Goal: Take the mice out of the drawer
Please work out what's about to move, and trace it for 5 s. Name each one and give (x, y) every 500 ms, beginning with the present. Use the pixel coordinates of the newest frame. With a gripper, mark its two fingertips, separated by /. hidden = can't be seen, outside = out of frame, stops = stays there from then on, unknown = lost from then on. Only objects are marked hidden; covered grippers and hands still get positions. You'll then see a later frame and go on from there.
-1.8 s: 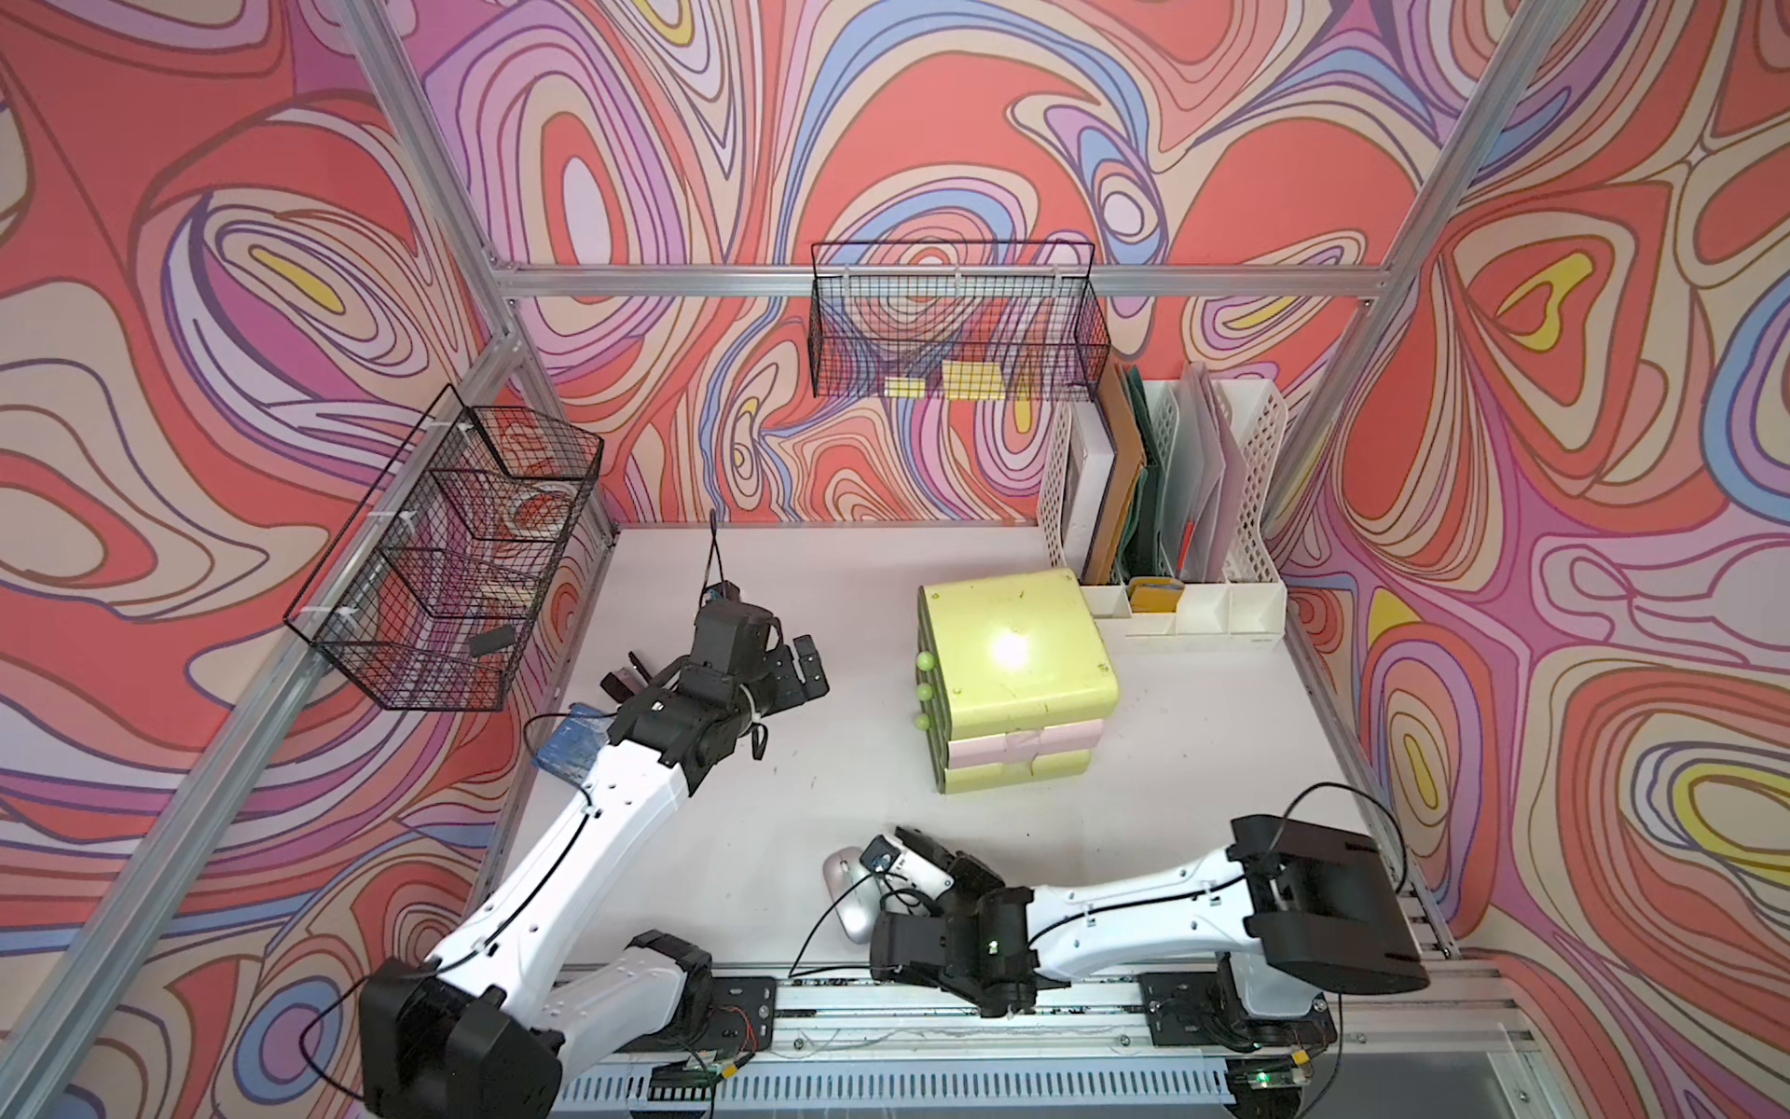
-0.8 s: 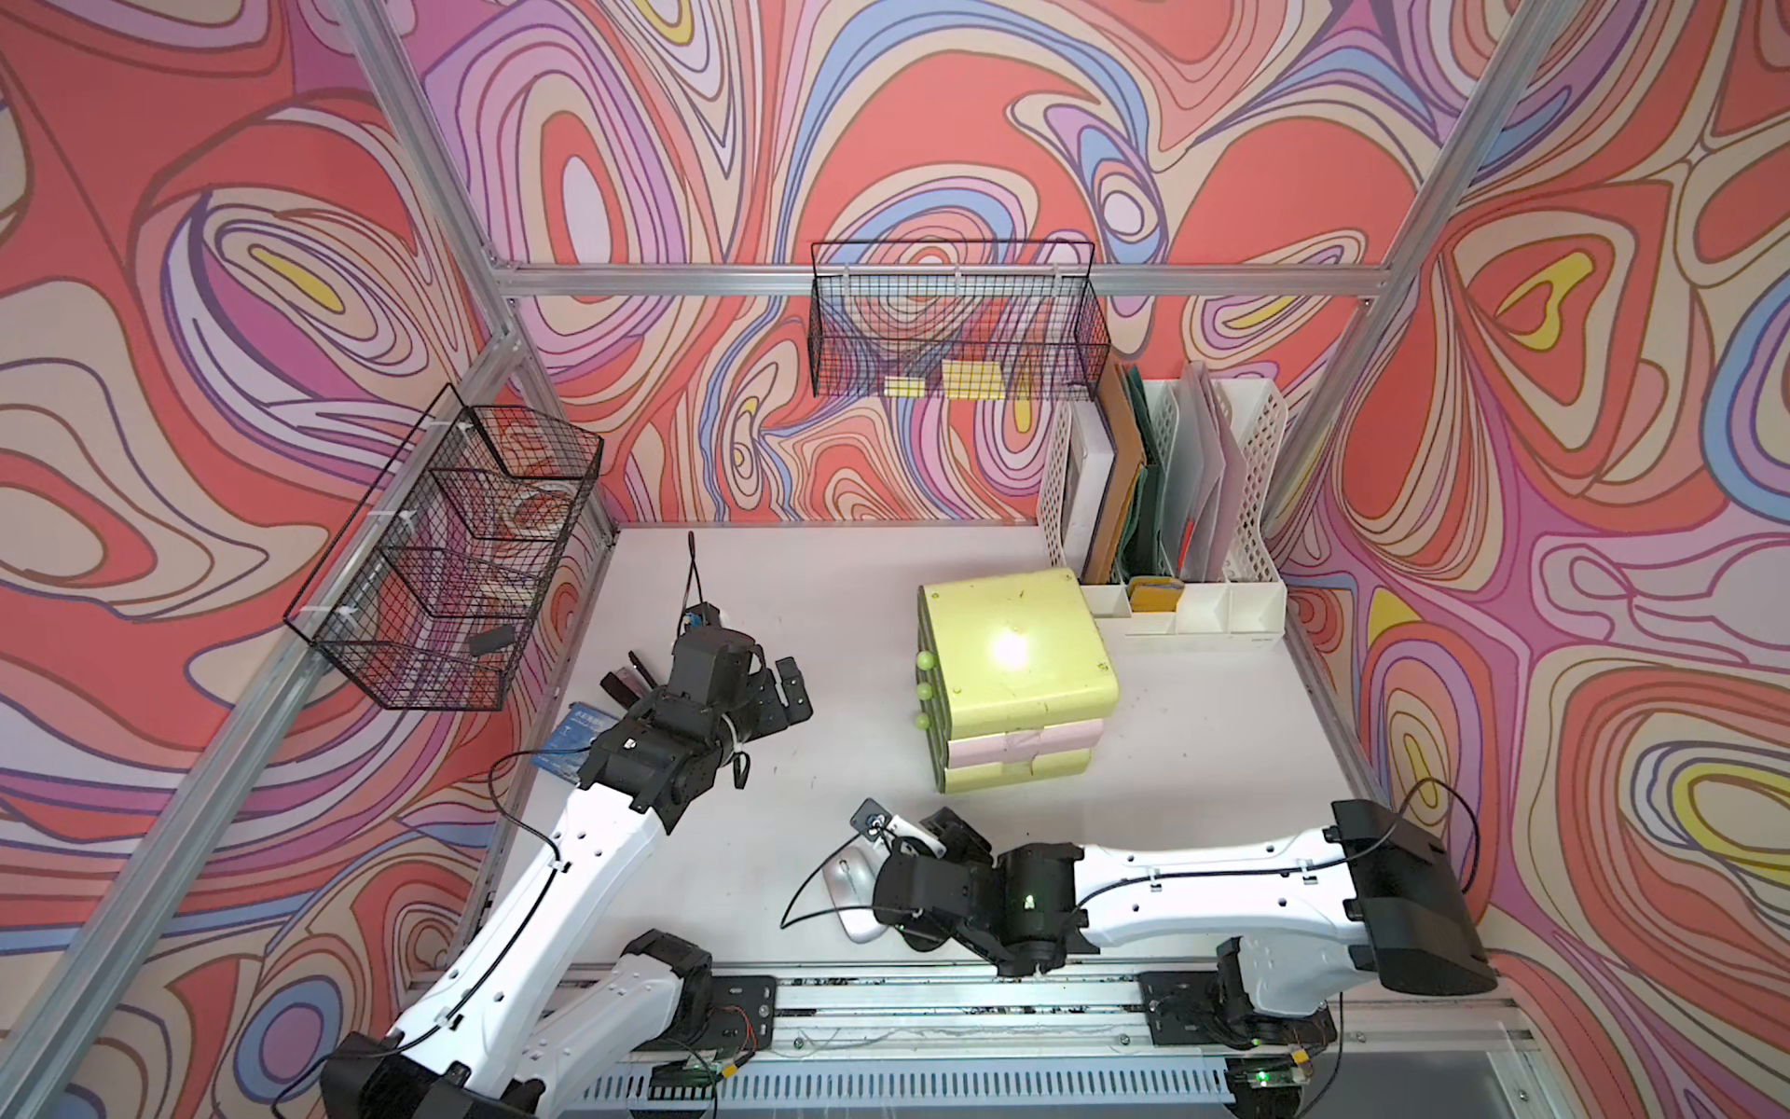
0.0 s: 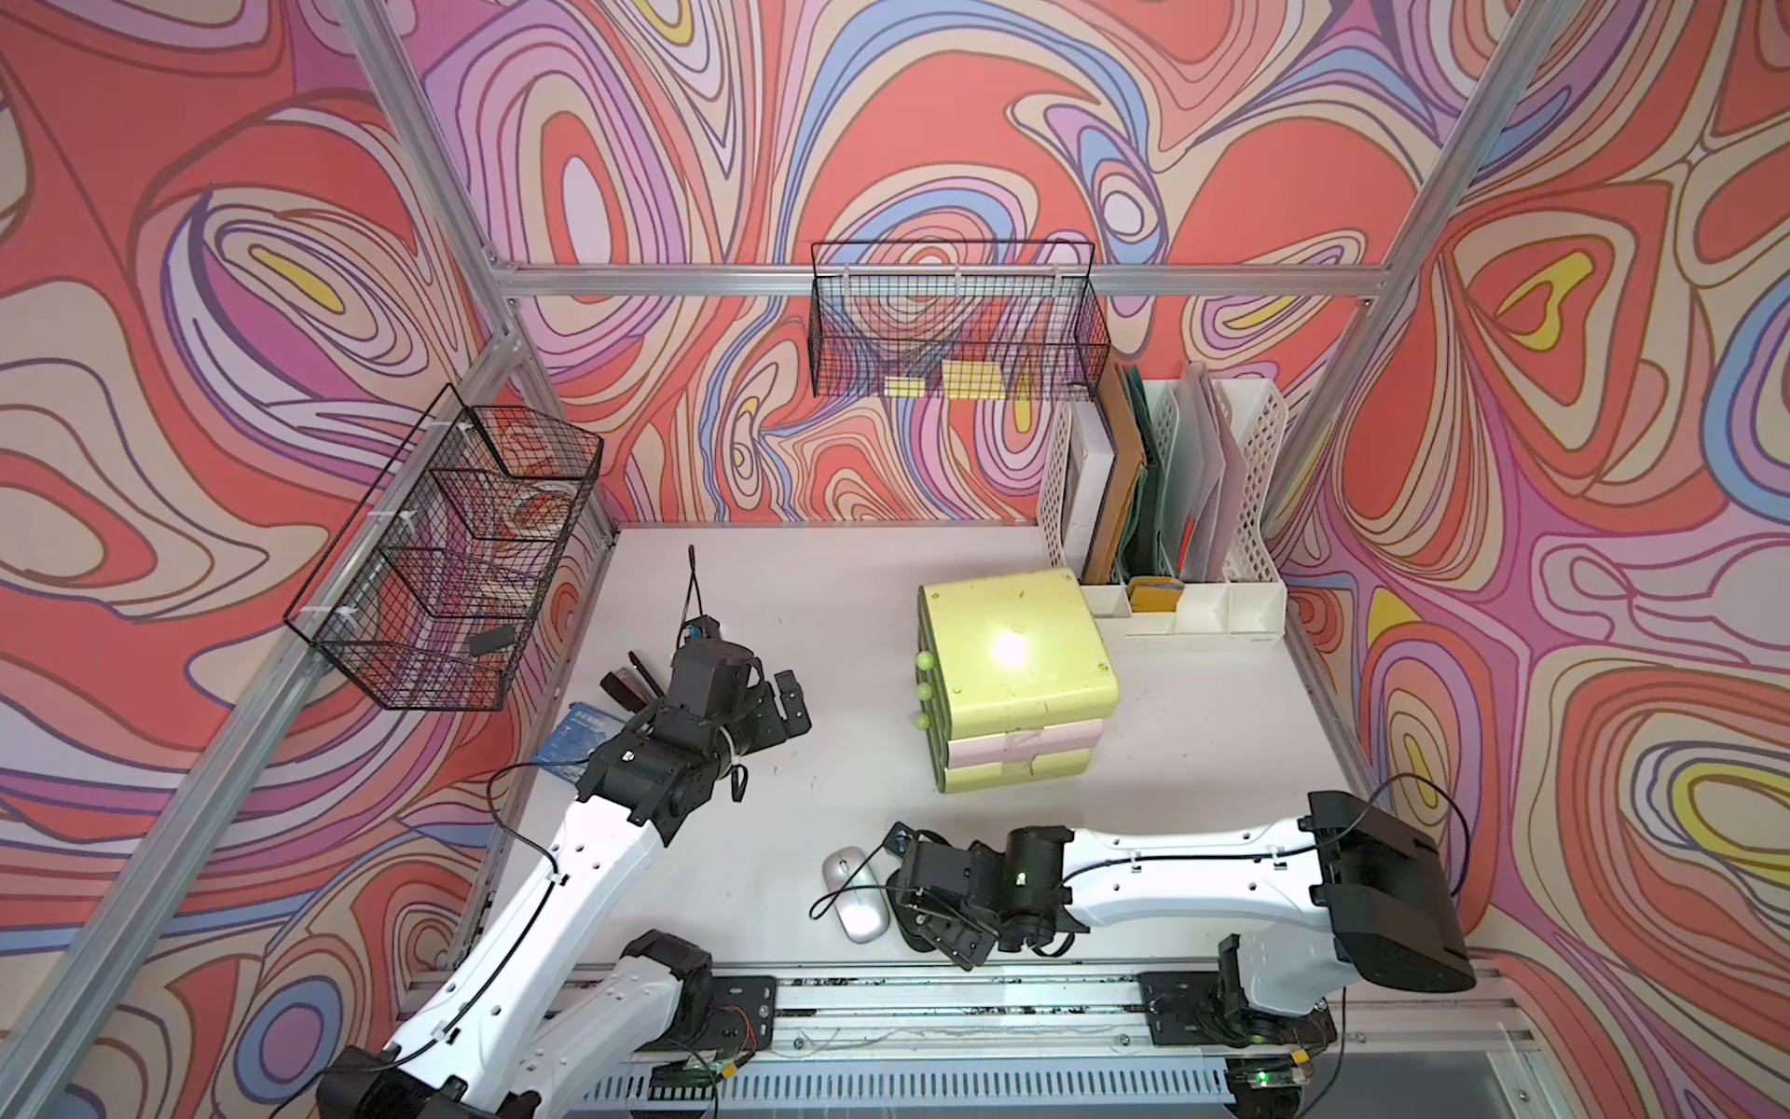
robot's left gripper: (725, 714)/(797, 690) (729, 718)/(800, 694) (733, 720)/(804, 696) (809, 719)/(869, 702) (880, 704)/(928, 692) (915, 692)/(931, 687) (912, 704)/(915, 703) (908, 713)/(932, 703) (922, 697)/(938, 687) (931, 689)/(933, 688) (927, 713)/(938, 707)
robot's right gripper: (938, 930)/(971, 878) (943, 948)/(974, 895) (900, 913)/(930, 857) (959, 613)/(1016, 585) (1034, 601)/(1089, 590) (1029, 595)/(1083, 585) stops

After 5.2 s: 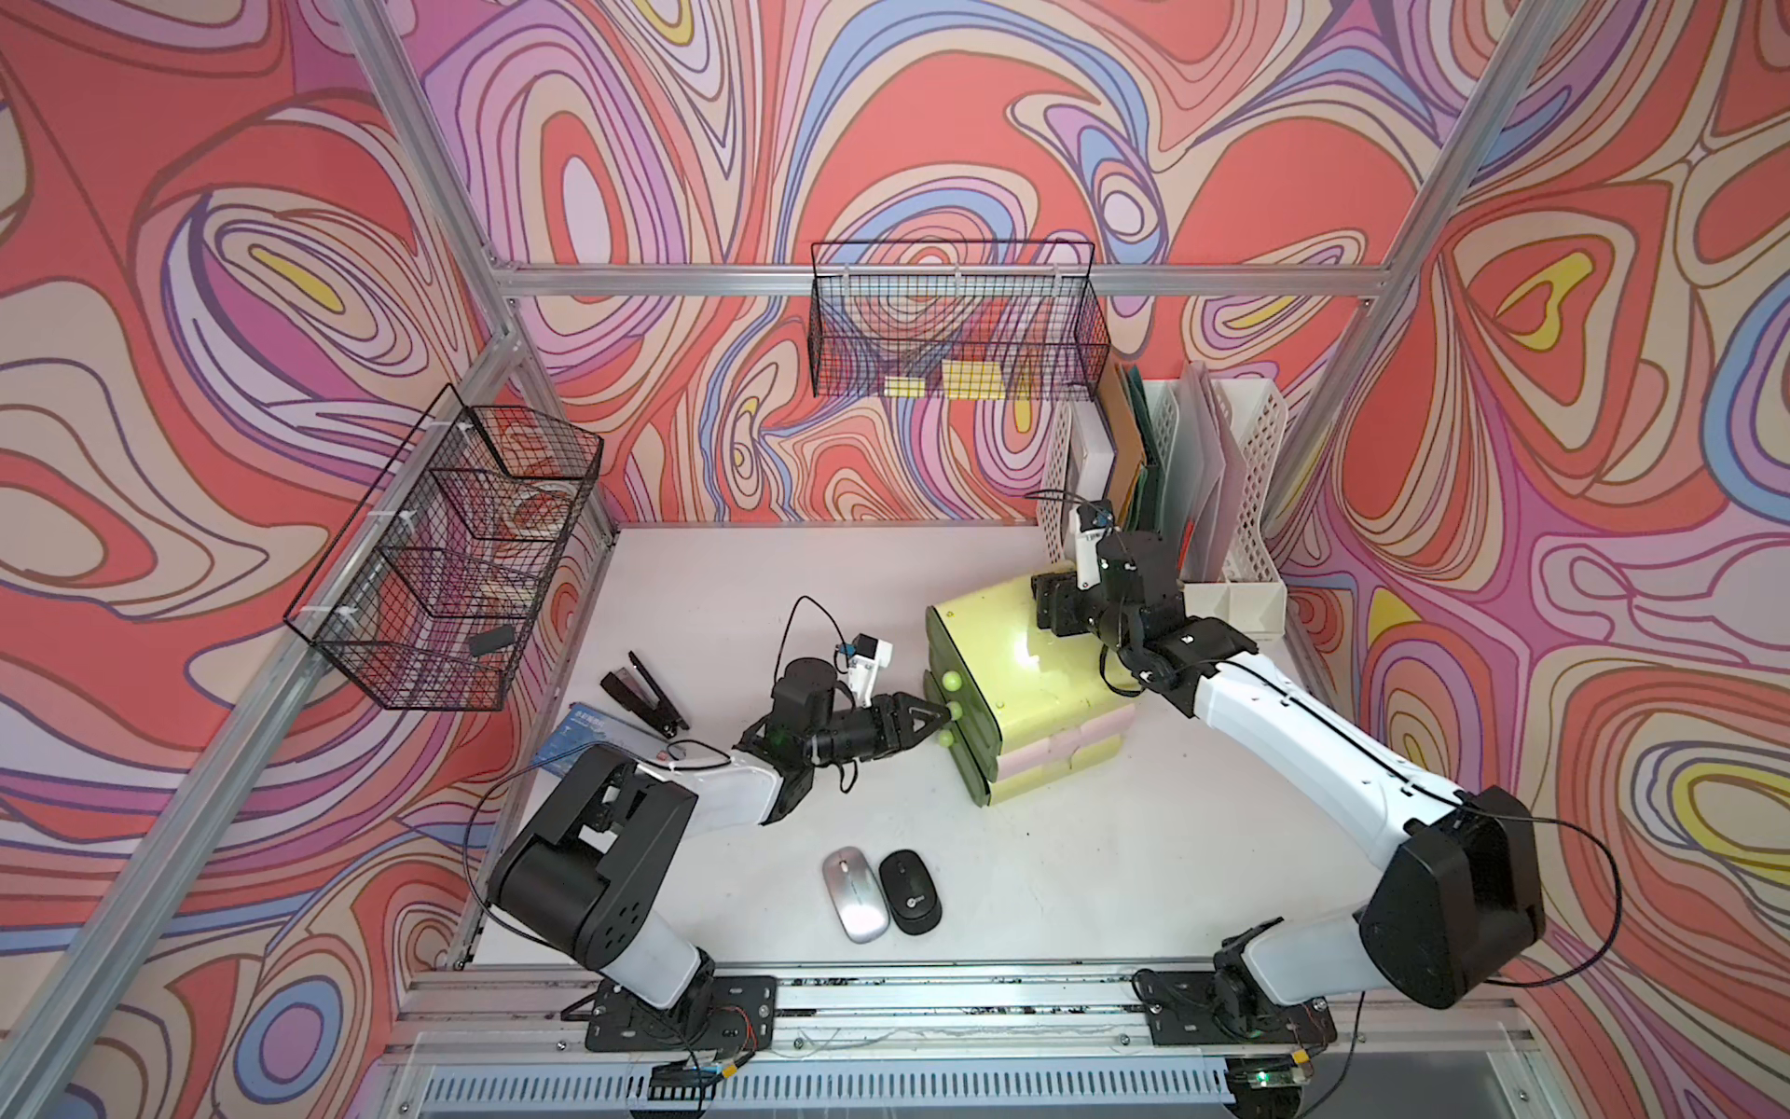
yellow drawer cabinet: (1029, 685) (1029, 685) (1046, 697) (1054, 684) (1063, 671) stops
green drawer: (1024, 702) (1024, 702) (1038, 713) (1046, 702) (1054, 691) stops
robot's left gripper: (935, 722)/(948, 716) (946, 719)/(960, 712) (954, 699)/(954, 699) (946, 719)/(960, 712) (962, 662)/(977, 653) (936, 643)/(953, 637) (961, 676)/(986, 673) (966, 673)/(992, 669) (966, 674)/(993, 669) (925, 701)/(958, 696) (959, 705)/(973, 696)
robot's right gripper: (1032, 583)/(1087, 576) (1032, 583)/(1086, 576) (1035, 580)/(1090, 573) (1033, 581)/(1087, 573) (1023, 586)/(1075, 576) (1039, 594)/(1095, 587) (1119, 576)/(1183, 589) (1091, 587)/(1145, 598) (1081, 590)/(1131, 598) (1098, 600)/(1157, 608) (1086, 605)/(1142, 611)

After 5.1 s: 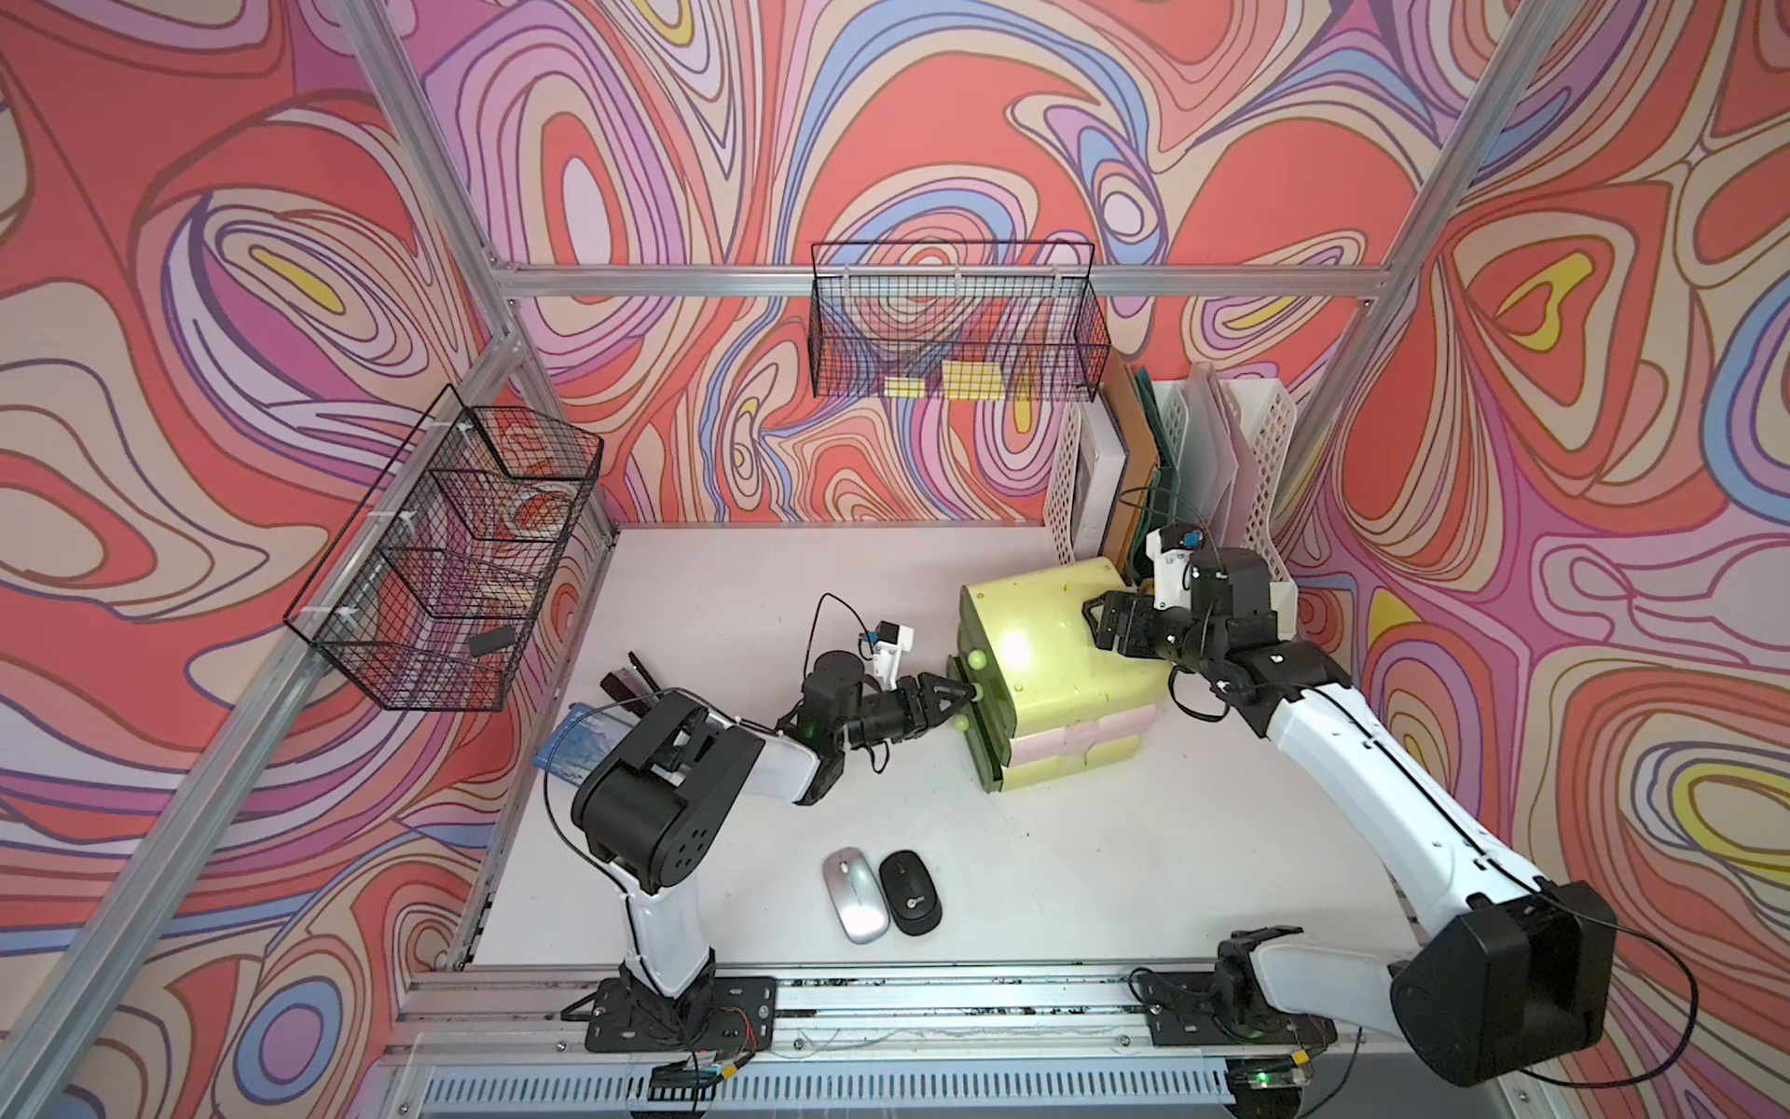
robot's left gripper: (961, 701)/(974, 692) (972, 692)/(981, 685) (975, 692)/(980, 689) (975, 699)/(984, 693) (982, 704)/(988, 700) (980, 705)/(986, 702) (950, 742)/(952, 741) (969, 686)/(988, 680) stops

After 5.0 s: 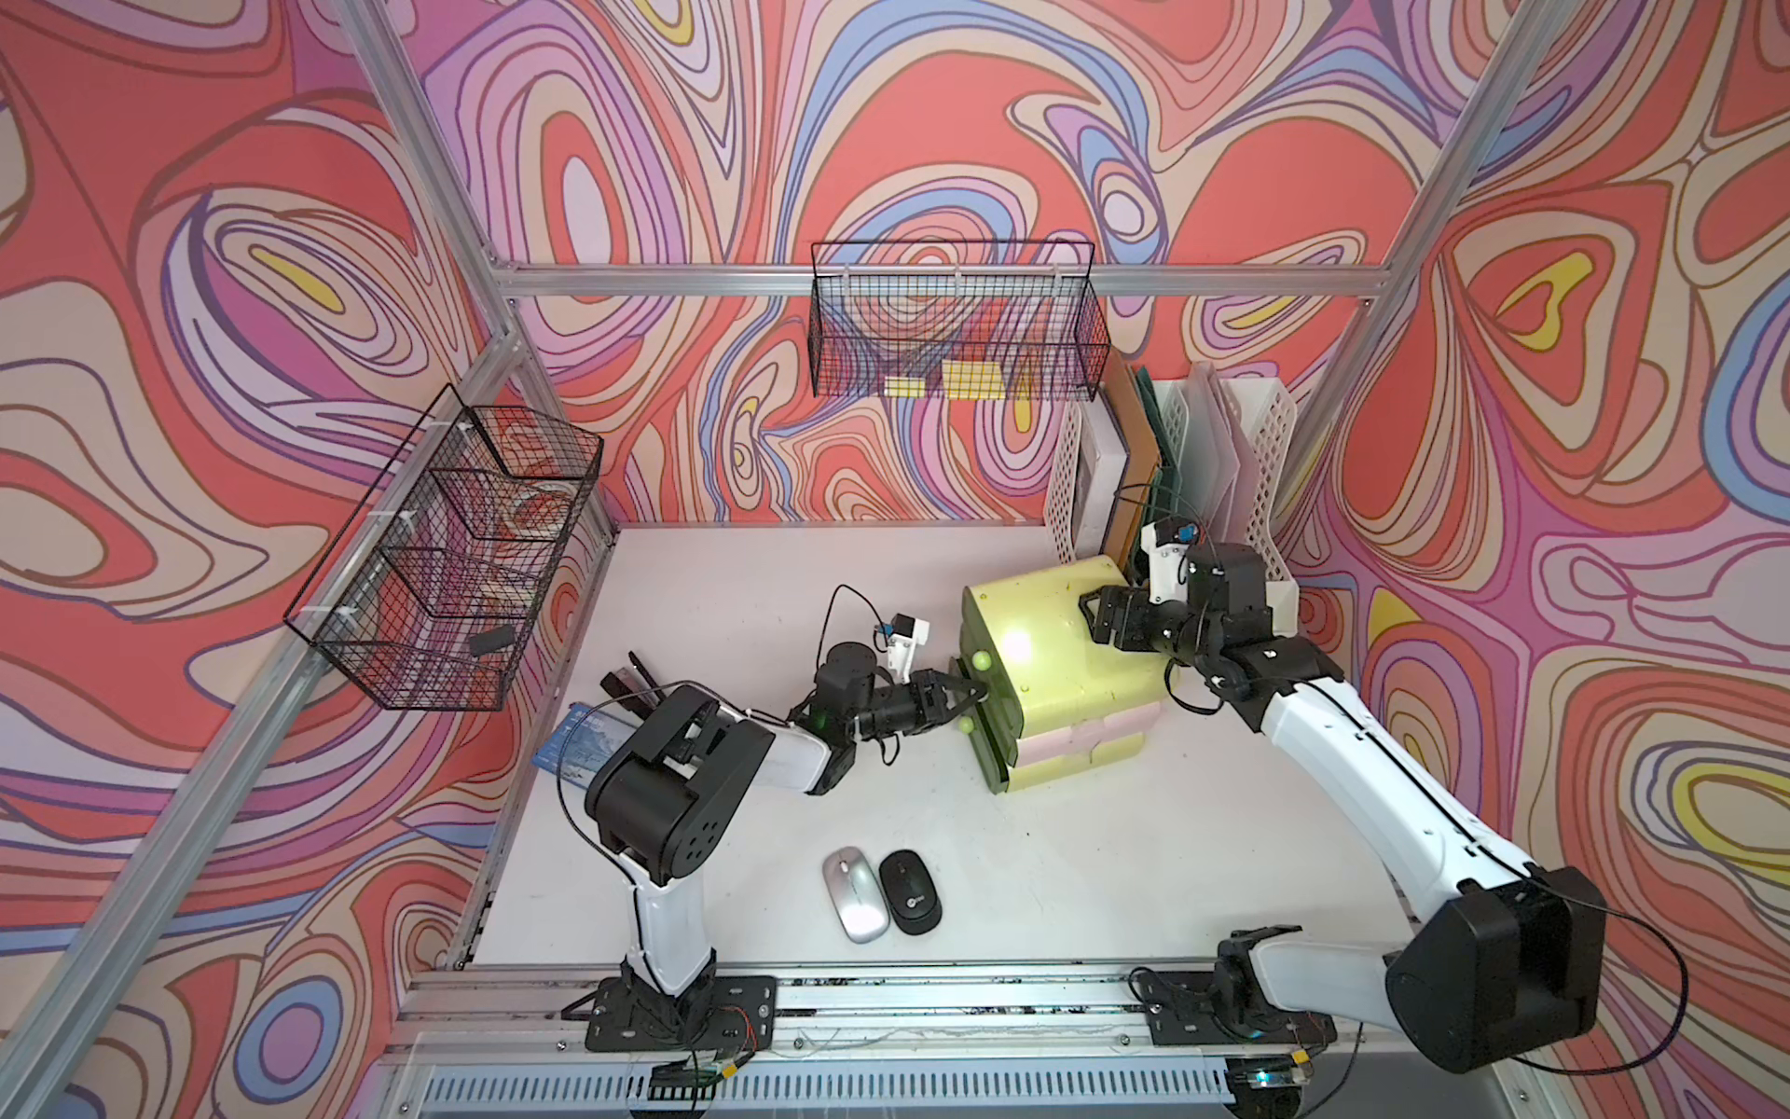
yellow drawer cabinet: (1063, 669) (1060, 674) (1055, 680) (1052, 685) (1046, 687) (1016, 693) (1012, 694) (1028, 691) (1037, 691) stops
green drawer: (1046, 691) (1041, 697) (1022, 709) (1007, 719) (998, 721) (952, 731) (945, 733) (959, 734) (971, 739) stops
silver mouse: hidden hidden hidden (984, 711) (974, 712) (922, 720) (912, 722) (927, 721) (938, 728) stops
robot's left gripper: (980, 695)/(984, 693) (972, 706)/(977, 703) (928, 739)/(940, 737) (890, 661)/(939, 655) (854, 693)/(908, 689) (787, 687)/(845, 691) (847, 689)/(904, 695) (884, 695)/(926, 698) (872, 706)/(943, 702) (898, 714)/(934, 713) (904, 725)/(945, 722)

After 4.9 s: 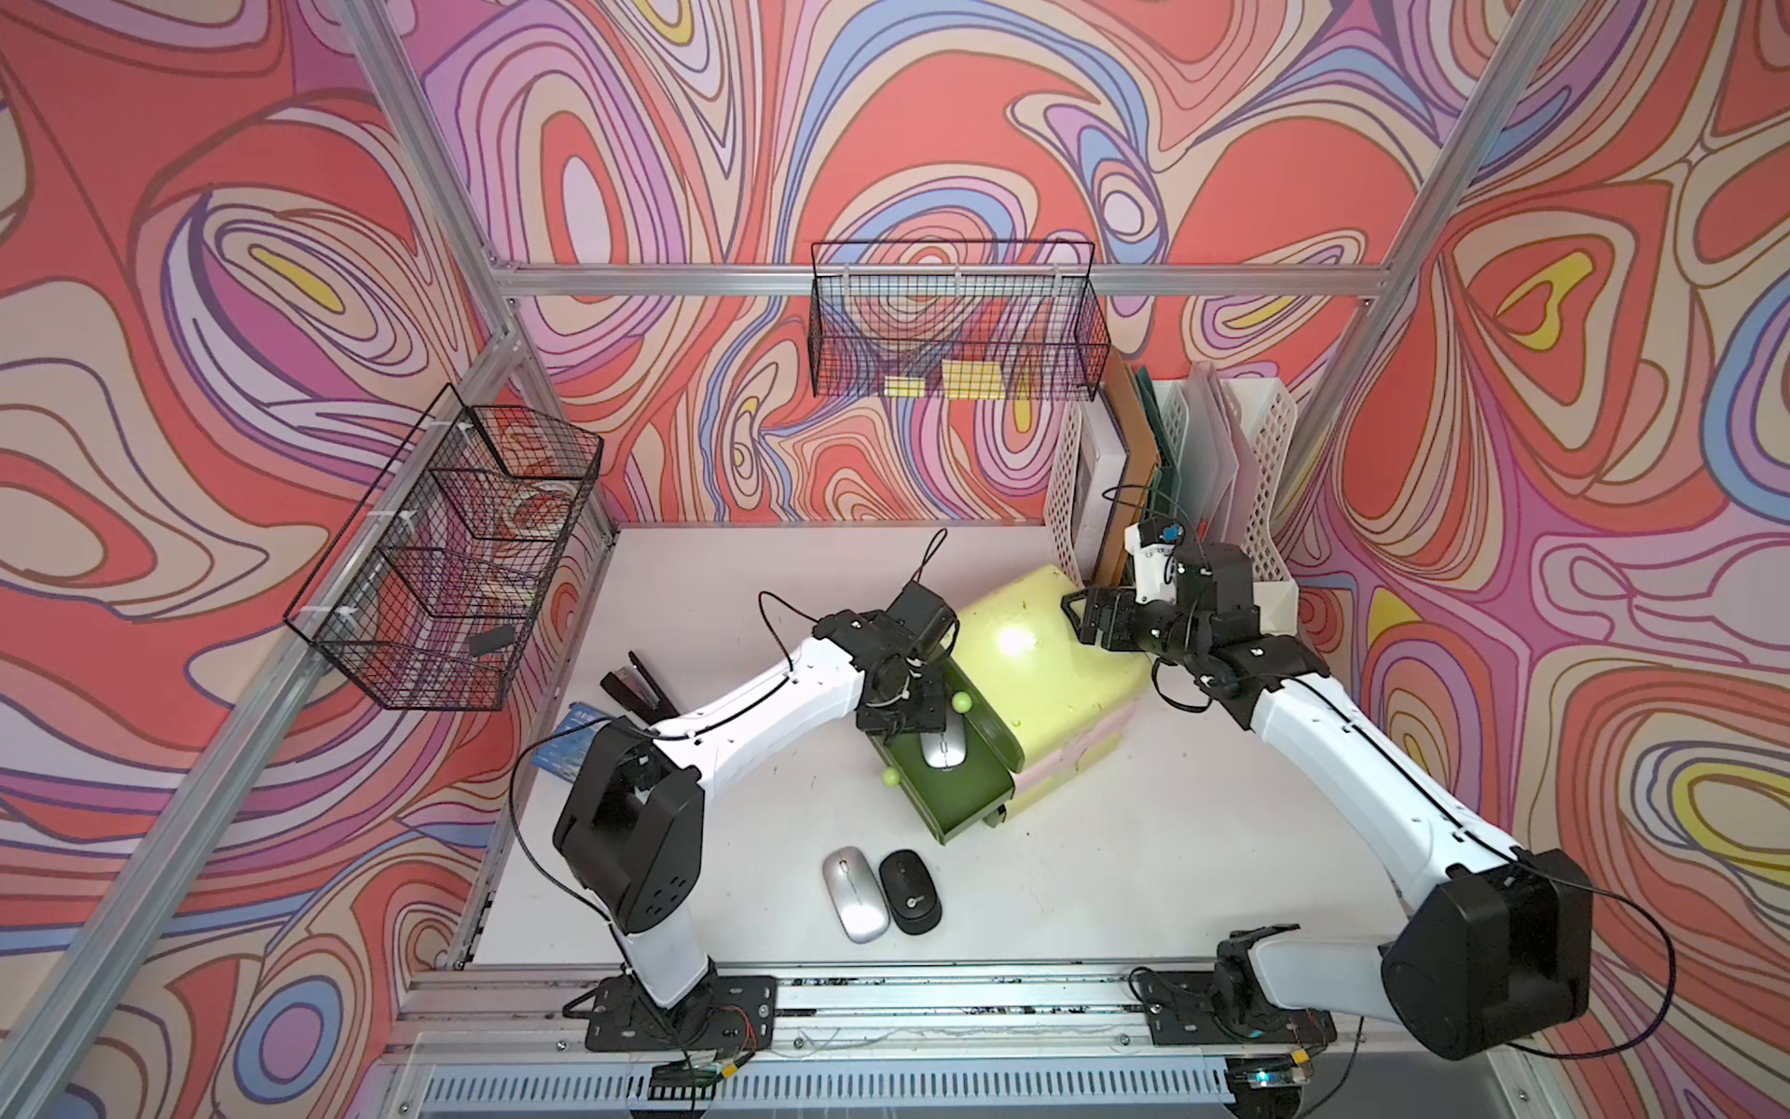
yellow drawer cabinet: (1043, 691) (1052, 694) (1077, 697) (1088, 705) (1071, 706) (1071, 692) (1073, 691) (1077, 691) (1090, 683) stops
green drawer: (979, 744) (990, 753) (1012, 755) (1021, 769) (1005, 777) (999, 783) (995, 787) (995, 789) (1011, 786) (1025, 786) (1026, 786)
silver mouse: (943, 733) (951, 741) (973, 741) (982, 755) (965, 763) (957, 777) (957, 781) (959, 783) (980, 786) (995, 789) (996, 790)
robot's left gripper: (903, 724)/(940, 721) (915, 722)/(966, 720) (930, 707)/(983, 715) (926, 715)/(981, 735) (847, 675)/(918, 697) (829, 708)/(897, 725) (796, 715)/(863, 721) (801, 722)/(868, 728) stops
robot's right gripper: (1064, 601)/(1116, 604) (1064, 597)/(1117, 599) (1071, 592)/(1126, 593) (1071, 591)/(1126, 591) (977, 612)/(1036, 592) (925, 748)/(982, 716) (930, 769)/(977, 751) (937, 770)/(980, 756) (943, 771)/(991, 756) (960, 780)/(1009, 762) (969, 782)/(999, 759)

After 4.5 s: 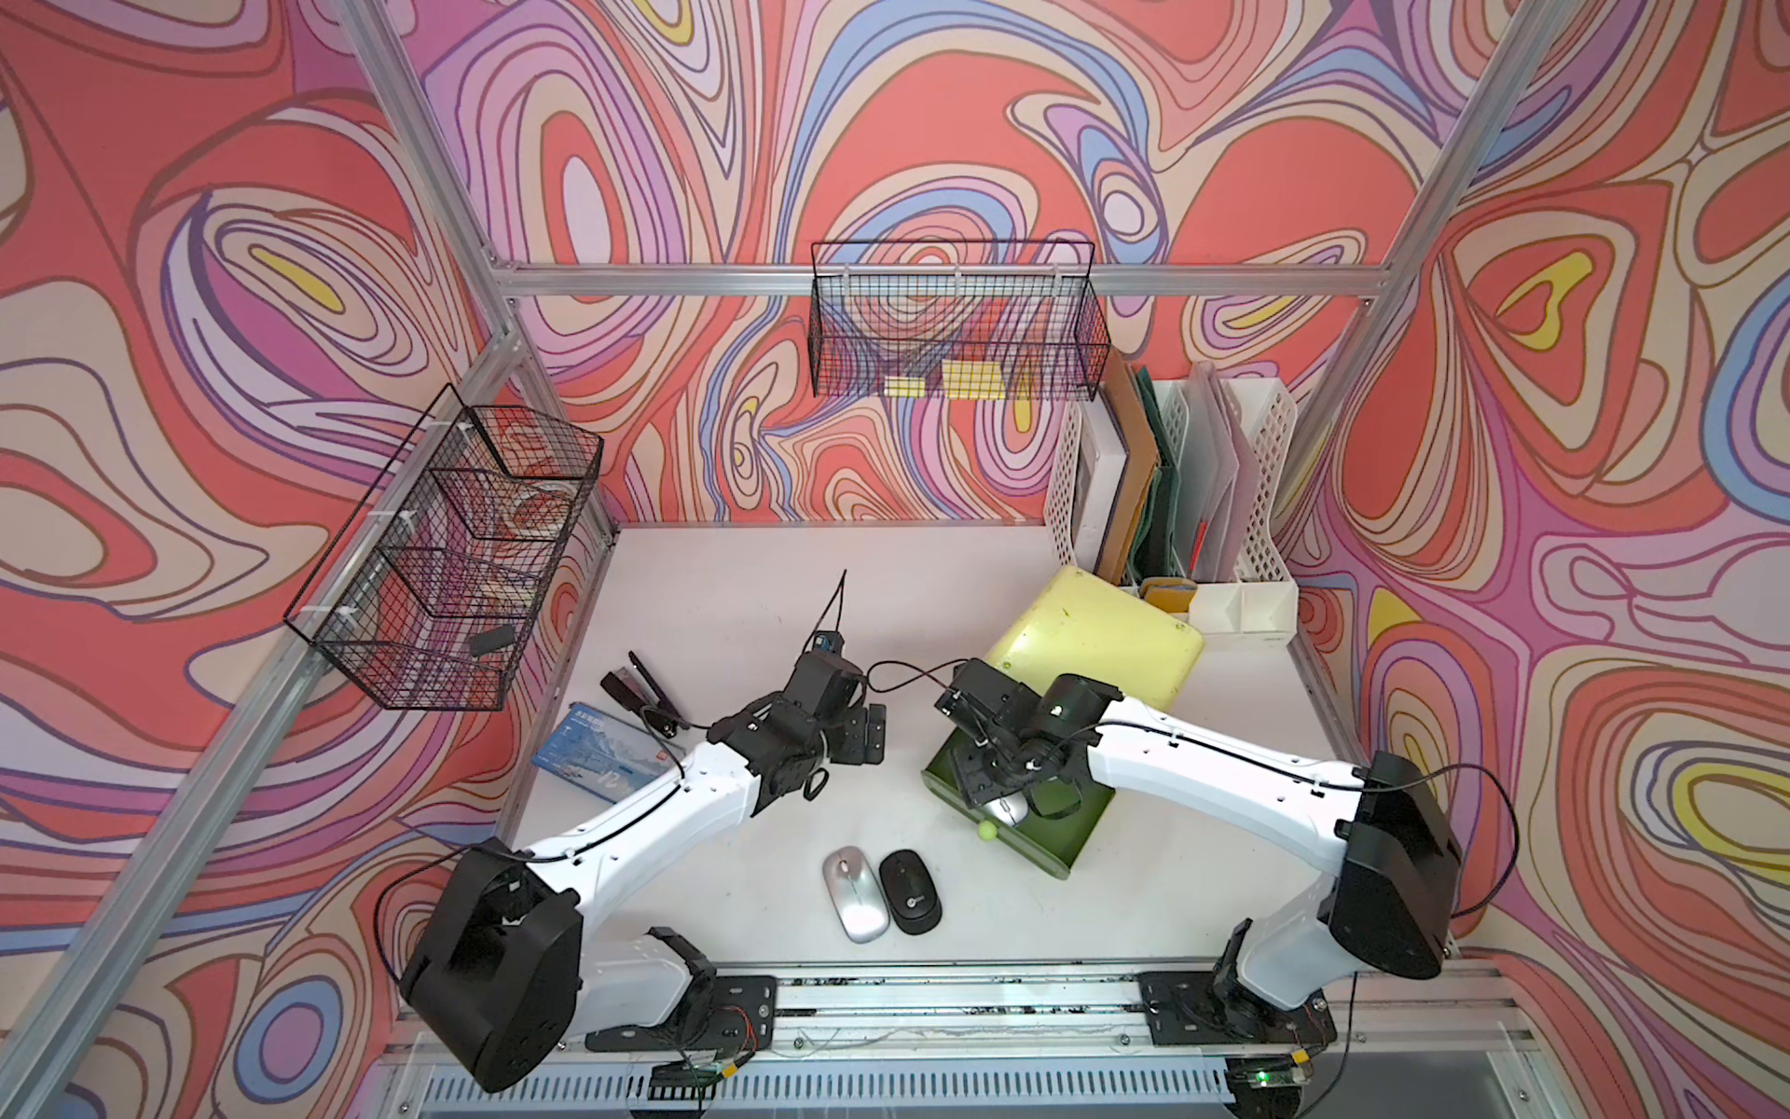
silver mouse: (996, 789) (996, 790) (996, 791) (998, 792) (998, 792) (989, 758) (959, 708) (856, 806) (800, 918) (789, 915) (789, 903)
robot's left gripper: (812, 717)/(878, 723) (811, 714)/(877, 720) (811, 714)/(877, 721) (810, 716)/(876, 722) (810, 715)/(876, 722) (810, 714)/(876, 721) (788, 713)/(858, 718) (632, 699)/(707, 665) (608, 701)/(682, 660) stops
robot's right gripper: (961, 779)/(1008, 762) (968, 782)/(998, 759) (969, 800)/(1004, 763) (968, 803)/(1003, 767) (969, 791)/(998, 763) (958, 758)/(988, 729) (929, 699)/(962, 671) (828, 806)/(857, 772) (772, 918)/(801, 886) (756, 914)/(789, 887) (755, 892)/(807, 855)

